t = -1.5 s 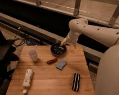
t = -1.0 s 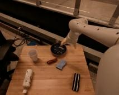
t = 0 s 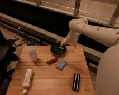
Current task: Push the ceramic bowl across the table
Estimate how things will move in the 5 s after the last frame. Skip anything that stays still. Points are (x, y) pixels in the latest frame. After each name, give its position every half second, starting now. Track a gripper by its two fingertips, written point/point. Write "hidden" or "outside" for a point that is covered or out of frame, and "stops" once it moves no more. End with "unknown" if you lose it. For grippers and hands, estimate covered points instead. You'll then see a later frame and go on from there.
robot's right gripper: (62, 46)/(75, 49) (63, 44)/(75, 47) (64, 44)/(74, 46) (65, 43)/(71, 44) (66, 42)/(69, 43) (65, 43)/(68, 43) (65, 43)/(68, 43) (65, 43)/(68, 44) (65, 43)/(68, 44) (67, 47)/(70, 48) (69, 50)/(72, 51)

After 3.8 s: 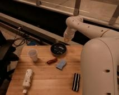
robot's right gripper: (65, 43)/(68, 44) (66, 45)/(69, 46) (68, 49)/(71, 50) (69, 50)/(71, 51) (67, 49)/(69, 50) (66, 50)/(69, 51) (65, 51)/(67, 52) (68, 51)/(70, 52) (69, 54)/(71, 55) (68, 54)/(71, 55) (68, 54)/(70, 55)

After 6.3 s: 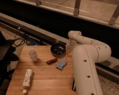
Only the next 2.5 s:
black ceramic bowl: (59, 50) (57, 49) (54, 48) (52, 48) (52, 48) (50, 47)
robot's right gripper: (66, 54)/(69, 55) (64, 53)/(67, 54) (61, 52)/(64, 54) (60, 53)/(62, 54) (59, 53)/(62, 53) (57, 52)/(59, 53)

